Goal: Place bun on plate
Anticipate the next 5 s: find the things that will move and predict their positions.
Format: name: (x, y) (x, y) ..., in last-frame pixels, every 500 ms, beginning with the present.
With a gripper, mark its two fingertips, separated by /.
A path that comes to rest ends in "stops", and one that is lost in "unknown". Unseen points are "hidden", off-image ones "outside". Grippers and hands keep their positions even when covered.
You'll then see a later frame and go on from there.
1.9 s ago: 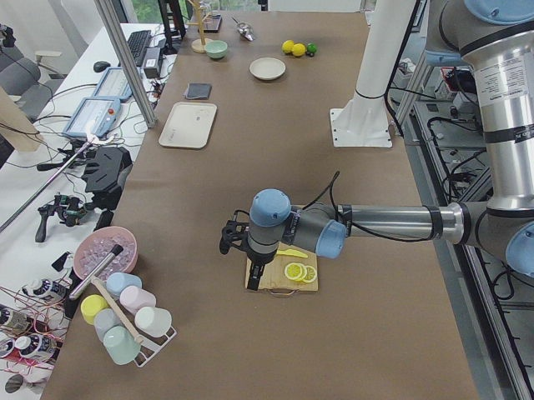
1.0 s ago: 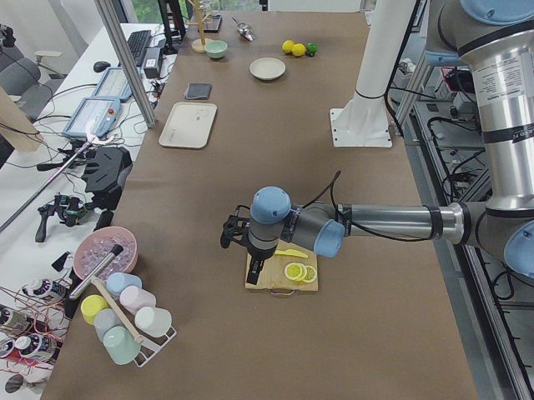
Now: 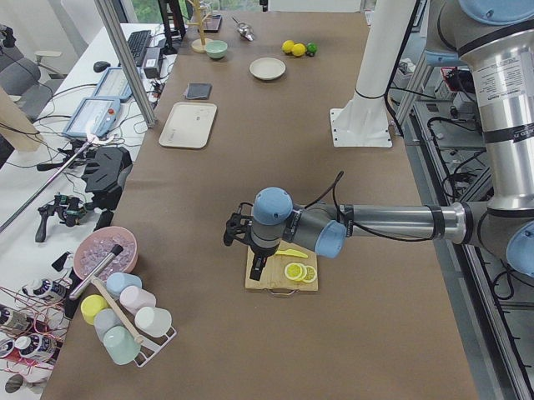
round cream plate: (268, 68) (268, 68) (268, 68) (268, 68) (268, 68) (267, 73) (266, 86) (264, 100) (274, 119) (274, 124) (275, 127)
robot's left gripper: (256, 275)/(265, 248) (262, 277)/(270, 250) (266, 281)/(273, 253) (268, 283)/(274, 255) (268, 283)/(275, 256) (269, 281)/(276, 253) (269, 280)/(276, 252) (269, 278)/(275, 250) (267, 273)/(271, 245) (273, 253)/(272, 227) (274, 235)/(273, 213)
robot's right gripper: (263, 12)/(260, 6) (263, 18)/(259, 12) (264, 34)/(260, 29) (266, 49)/(263, 44) (268, 60)/(265, 55) (265, 62)/(264, 60) (262, 62)/(262, 61) (261, 82)/(261, 82) (275, 111)/(275, 110) (275, 115)/(276, 115) (271, 114)/(273, 111)

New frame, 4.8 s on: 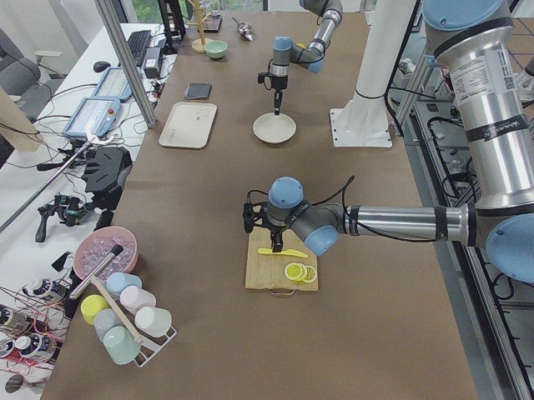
small pale bun: hidden hidden (273, 215) (272, 200) (270, 171) (268, 144) (272, 137) (277, 131) (281, 124) stops
robot's left gripper: (274, 241)/(272, 217) (275, 231)/(275, 211) (273, 225)/(273, 208) (271, 217)/(271, 211) (265, 179)/(265, 178) (269, 144)/(269, 142) (281, 128)/(280, 126) (281, 128)/(280, 123) (280, 129)/(279, 124) (280, 130)/(278, 118) (272, 130)/(272, 116)
robot's right gripper: (273, 116)/(274, 114) (266, 108)/(268, 104) (260, 99)/(263, 94) (256, 91)/(260, 87) (251, 79)/(254, 75) (249, 59)/(250, 56) (252, 48)/(253, 44) (254, 44)/(254, 40) (255, 44)/(255, 40) (255, 44)/(255, 40) (253, 40)/(253, 36)

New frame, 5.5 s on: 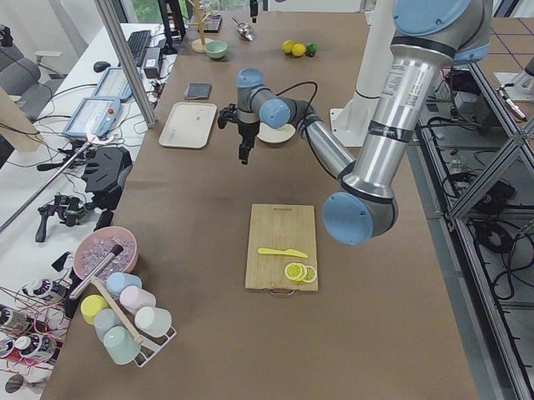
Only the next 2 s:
robot's left gripper: (246, 163)/(252, 148) (227, 232)/(241, 212) (231, 264)/(246, 241) stops

